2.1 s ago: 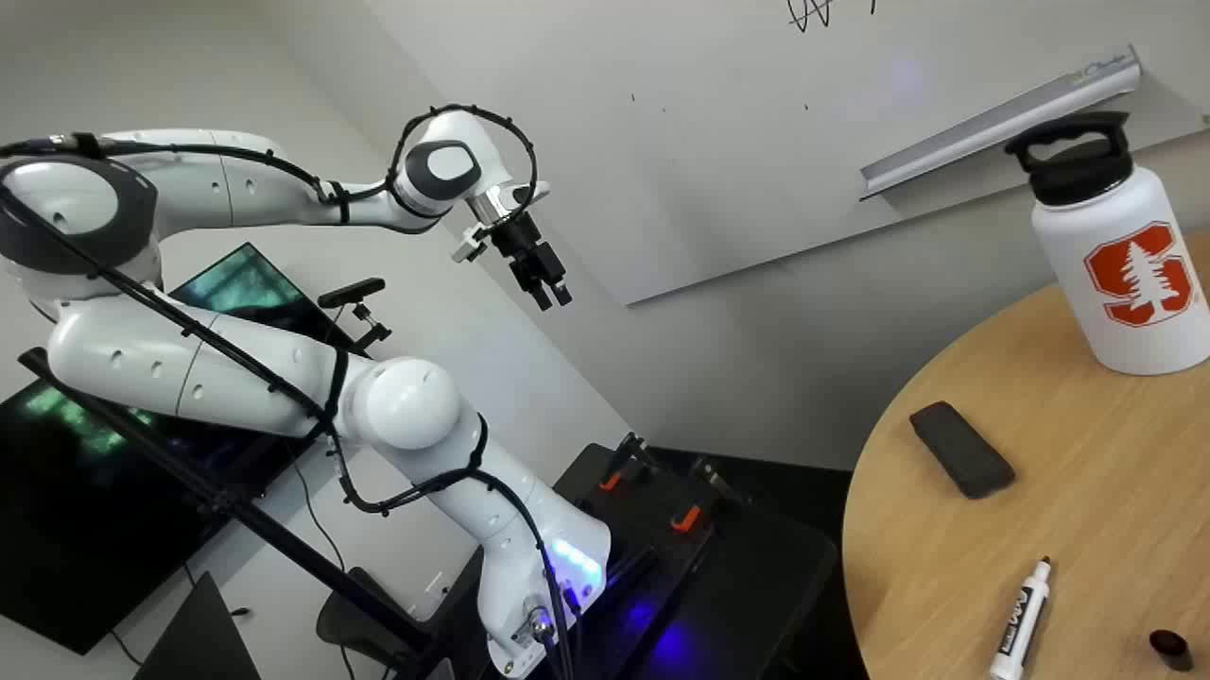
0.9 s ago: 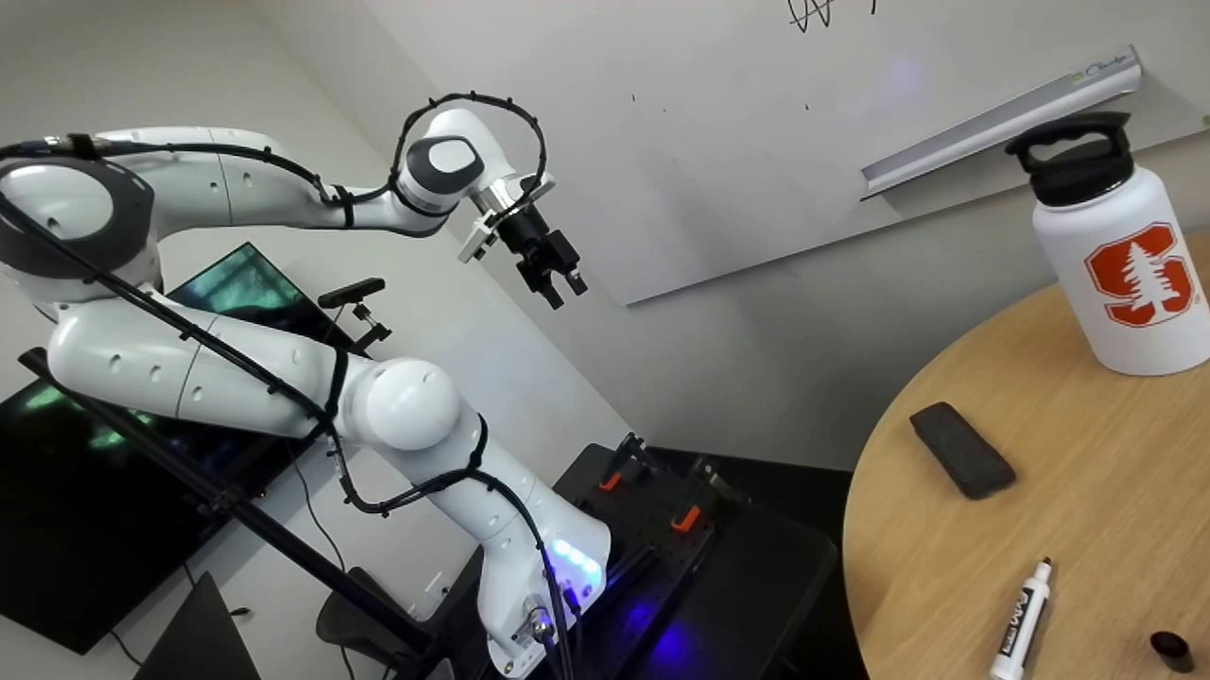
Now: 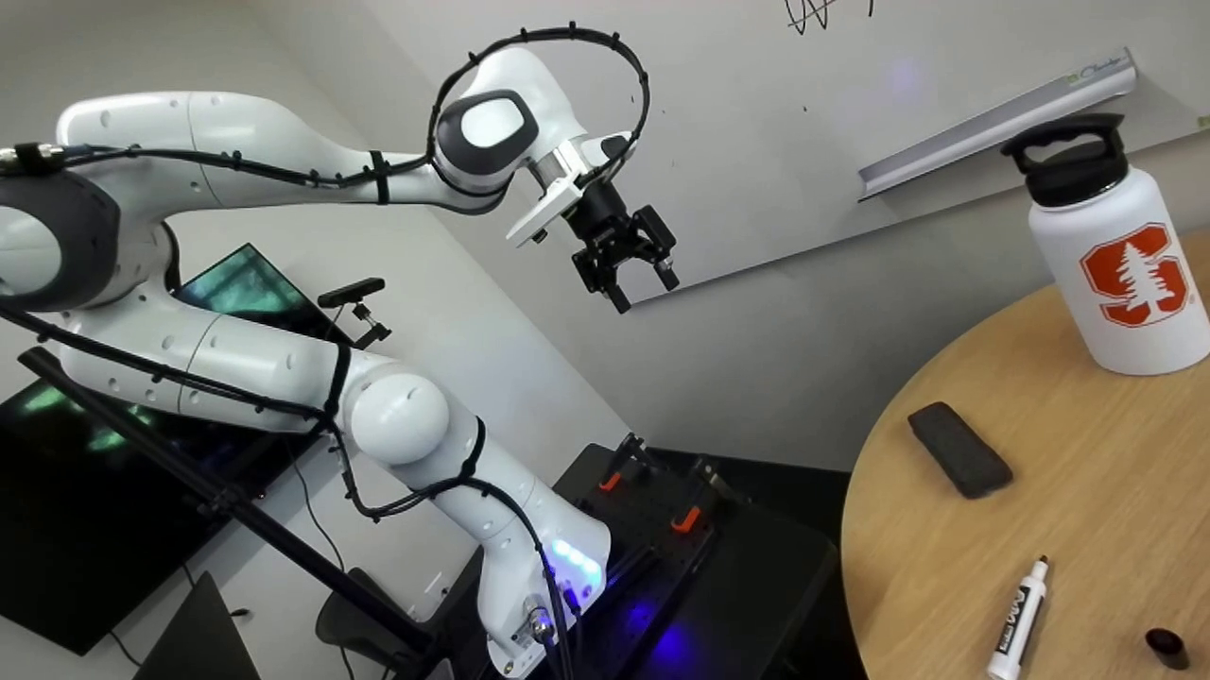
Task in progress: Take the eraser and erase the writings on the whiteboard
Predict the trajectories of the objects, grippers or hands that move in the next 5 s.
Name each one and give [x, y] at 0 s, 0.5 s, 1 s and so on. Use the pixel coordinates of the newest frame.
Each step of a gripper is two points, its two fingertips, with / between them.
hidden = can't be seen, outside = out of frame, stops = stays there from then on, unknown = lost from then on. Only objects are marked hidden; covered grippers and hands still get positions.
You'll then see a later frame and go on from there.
gripper: [673, 287]/[628, 310] [723, 260]/[671, 300] [818, 305]/[748, 345] [833, 308]/[761, 347] [875, 332]/[800, 368] [957, 369]/[878, 406] [981, 385]/[900, 422] [978, 388]/[899, 424] [978, 396]/[903, 432] [977, 408]/[902, 443] [979, 415]/[904, 449]

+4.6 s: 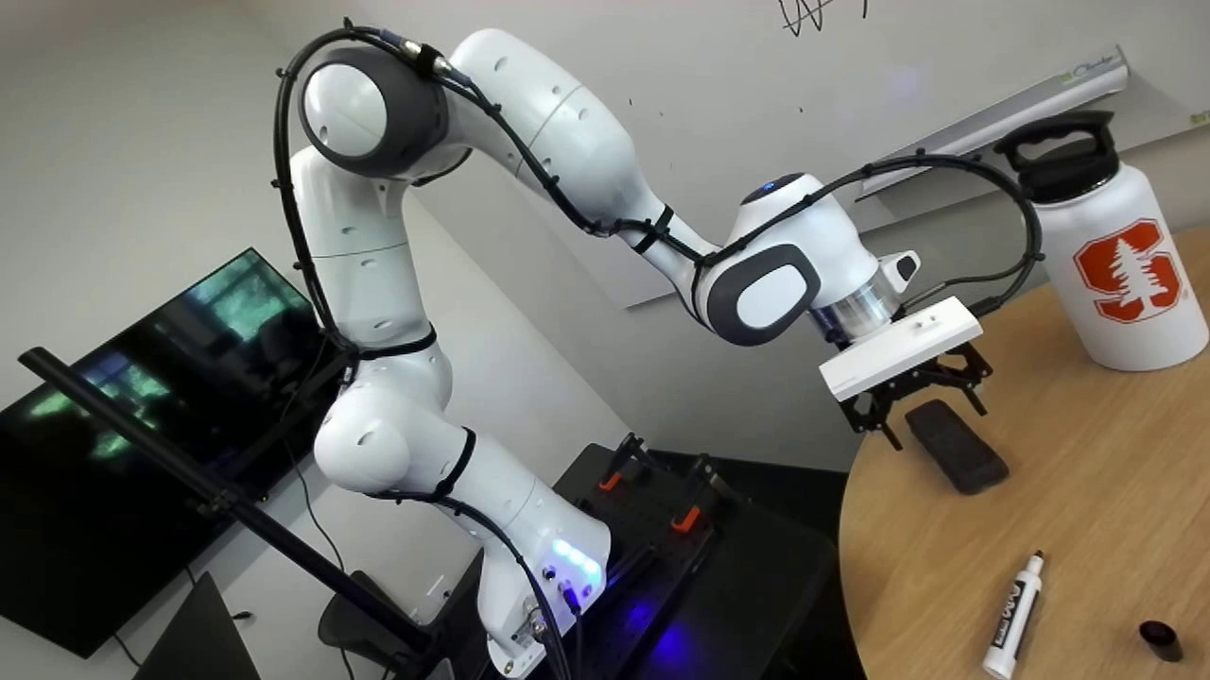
black whiteboard eraser: [959, 450] [959, 450] [960, 442] [962, 431] [964, 420] [940, 377] [906, 323] [896, 298] [867, 233] [828, 124] [821, 76]
gripper: [977, 411]/[902, 445] [980, 415]/[905, 449] [987, 416]/[912, 449] [984, 428]/[932, 450] [982, 420]/[941, 440] [957, 353]/[922, 380] [912, 291]/[883, 324] [925, 299]/[894, 333] [874, 211]/[855, 247] [815, 86]/[812, 126] [820, 22]/[821, 64]

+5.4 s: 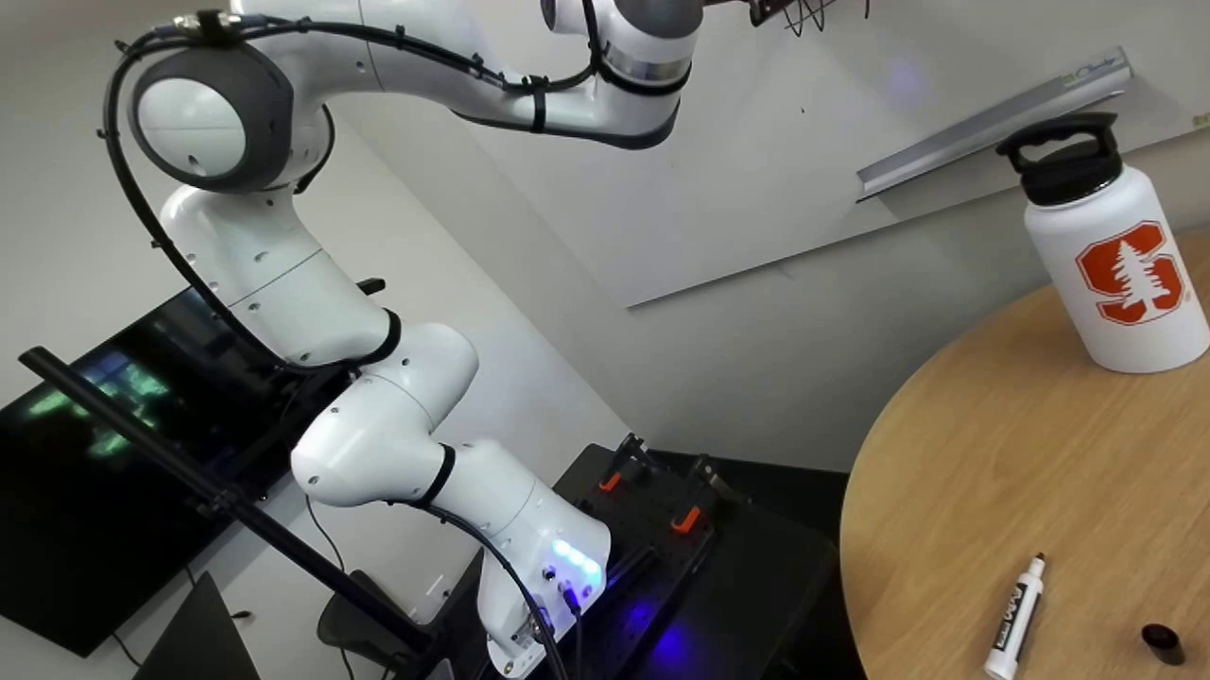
black whiteboard eraser: hidden hidden [856, 11] [848, 6] [841, 2] [837, 5] [833, 9] [799, 42] [756, 88] [775, 77] [816, 45]
gripper: outside outside outside/[854, 26] outside outside outside outside [785, 30]/[801, 58] [730, 97]/[747, 118] [727, 45]/[747, 65] [754, 32]/[775, 53]

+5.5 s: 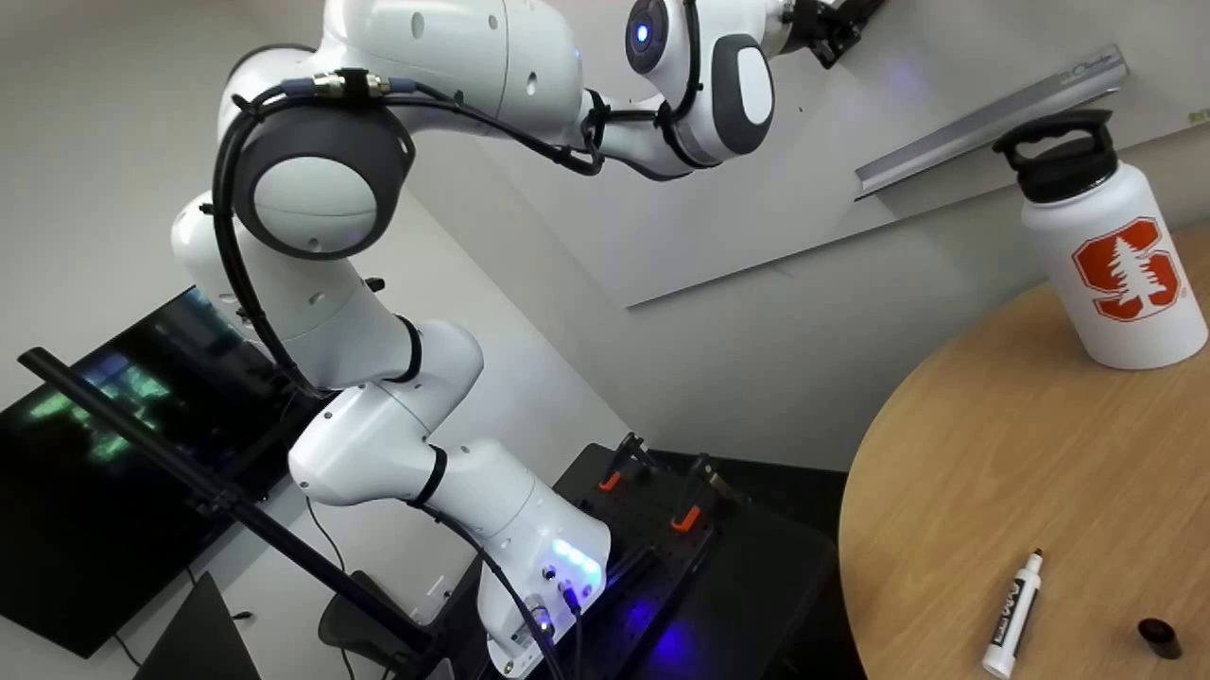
black whiteboard eraser: [855, 15] [878, 17] [807, 31] [753, 58] [759, 100] [780, 157] [786, 165] [811, 238] [872, 323] [922, 390] [959, 424]
gripper: outside/[858, 26] [861, 5]/[880, 34] [775, 26]/[796, 49] [731, 46]/[750, 68] [747, 102]/[758, 125] [778, 159]/[780, 184] [783, 160]/[783, 184] [812, 233]/[804, 259] [874, 310]/[858, 342] [928, 386]/[904, 419] [966, 422]/[943, 455]

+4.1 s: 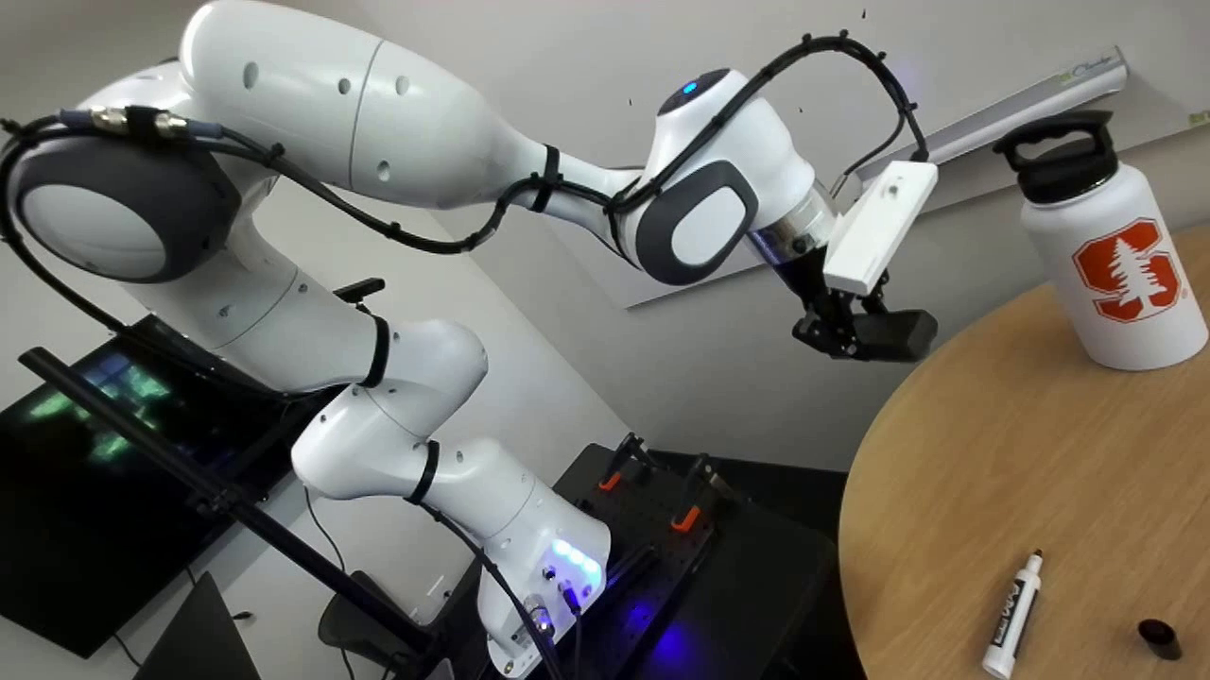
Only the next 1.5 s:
black whiteboard eraser: [881, 334] [928, 398] [962, 426] [989, 434]
gripper: [883, 323]/[865, 356] [933, 391]/[909, 424] [972, 423]/[949, 457] [906, 328]/[886, 385]

